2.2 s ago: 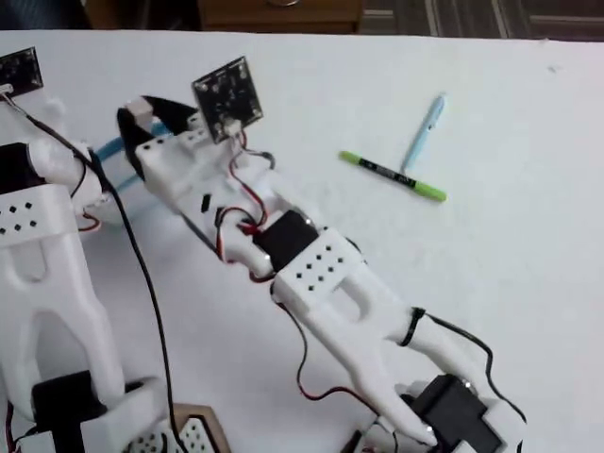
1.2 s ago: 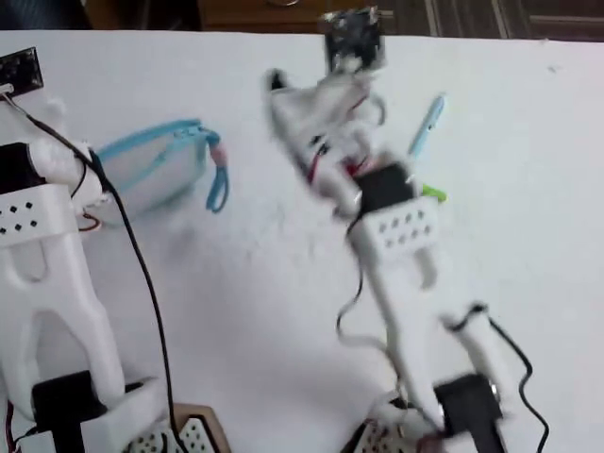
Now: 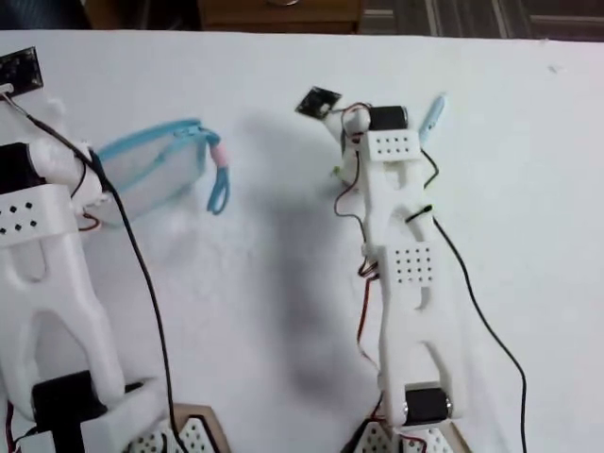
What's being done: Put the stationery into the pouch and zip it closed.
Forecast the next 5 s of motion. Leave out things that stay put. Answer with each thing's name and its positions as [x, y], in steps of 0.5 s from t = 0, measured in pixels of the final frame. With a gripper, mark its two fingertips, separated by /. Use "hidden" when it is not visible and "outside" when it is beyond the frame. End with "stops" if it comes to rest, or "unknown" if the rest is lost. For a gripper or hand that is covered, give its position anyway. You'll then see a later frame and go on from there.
green and black marker: [385, 189] [379, 149] [356, 227] [286, 213] [206, 126] [162, 94] [141, 113] hidden hidden hidden hidden
right gripper: [366, 184]/[376, 175] [361, 138]/[370, 130] [342, 208]/[352, 202] [275, 186]/[290, 181] [200, 97]/[221, 91] [152, 70]/[175, 61] [126, 93]/[144, 82] [137, 132]/[205, 92] [342, 85]/[401, 76] [368, 103]/[419, 97] [395, 121]/[436, 118]

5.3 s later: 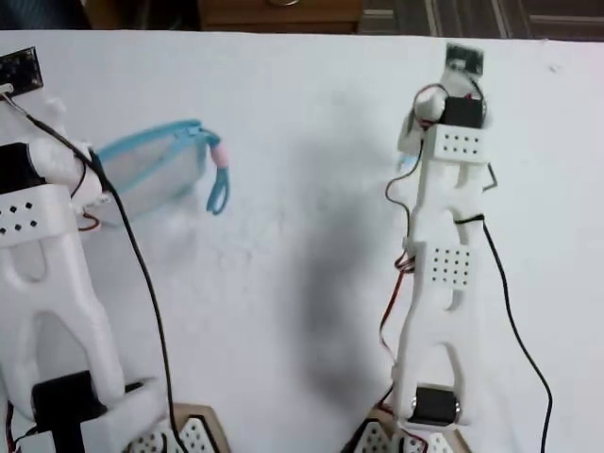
light blue pen: [422, 132] hidden [399, 159] [348, 242] [333, 264] [331, 265] [330, 265] [327, 255] [234, 131] [165, 57] [148, 48]
right gripper: [411, 132]/[446, 130] [418, 139]/[433, 139] [384, 178]/[400, 180] [335, 268]/[352, 264] [323, 295]/[342, 289] [320, 273]/[341, 268] [316, 232]/[341, 229] [316, 213]/[332, 210] [228, 96]/[247, 87] [160, 20]/[182, 9] [143, 7]/[166, 2]

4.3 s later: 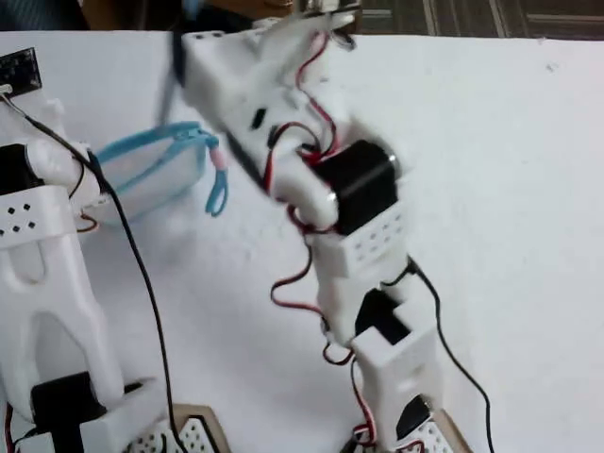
light blue pen: [178, 57] [144, 57] [154, 36] [160, 84] [146, 113] hidden hidden hidden hidden hidden hidden
right gripper: [176, 26]/[196, 13] [138, 11]/[160, 3] [151, 0]/[174, 0] [153, 46]/[176, 39] [136, 87]/[157, 78] [140, 119]/[175, 108] [255, 127]/[288, 118] [282, 194]/[311, 183] [248, 234]/[281, 224] [208, 207]/[245, 202] [219, 176]/[246, 173]

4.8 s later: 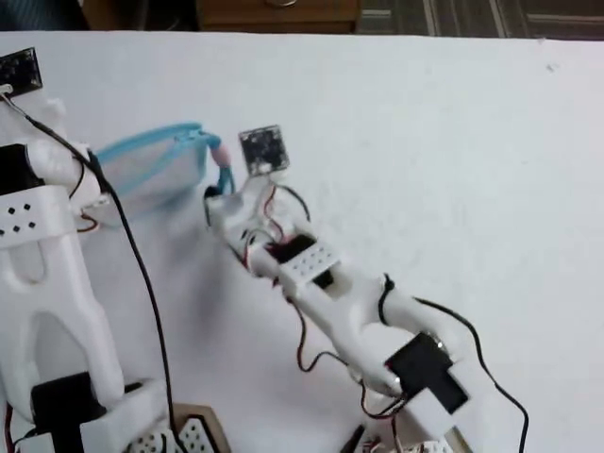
clear pouch with blue zipper: [149, 174] [149, 173] [150, 172] [158, 168] [180, 177] [200, 199] [188, 208] [187, 210] [187, 214] [198, 250] [193, 258]
left gripper: [100, 164]/[94, 155] [100, 164]/[94, 155] [100, 161]/[95, 152] [106, 147]/[100, 137] [135, 121]/[129, 112] [128, 81]/[112, 83] [68, 134]/[14, 159] [139, 215]/[68, 234] [168, 209]/[128, 213] [180, 215]/[160, 211] [179, 213]/[157, 208]
right gripper: [210, 190]/[242, 187] [231, 157]/[252, 153] [247, 121]/[259, 117] [243, 77]/[256, 69] [216, 37]/[229, 27] [174, 21]/[187, 10] [175, 20]/[188, 9] [188, 8]/[202, 1] [210, 2]/[224, 0] [233, 0]/[247, 0] [206, 0]/[219, 0]

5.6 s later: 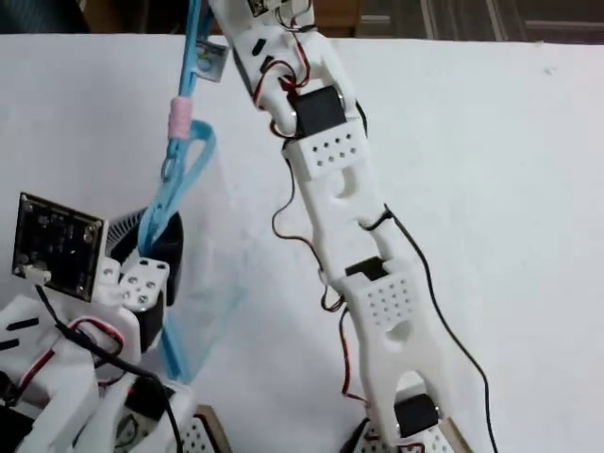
clear pouch with blue zipper: [192, 257] [272, 194] [353, 131] stops
left gripper: [177, 211]/[156, 207] [164, 234]/[146, 229] [150, 256]/[137, 252] [84, 205]/[71, 206] [106, 208]/[73, 214] [102, 220]/[77, 225] [122, 249]/[98, 252] [141, 279]/[119, 280] [157, 303]/[136, 303] stops
right gripper: [197, 0]/[210, 0] [327, 13]/[339, 13] [457, 26]/[467, 26] [442, 99]/[466, 102] [406, 76]/[445, 76] [449, 94]/[495, 94] [427, 171]/[464, 170] [405, 248]/[433, 245] [388, 311]/[408, 307] stops

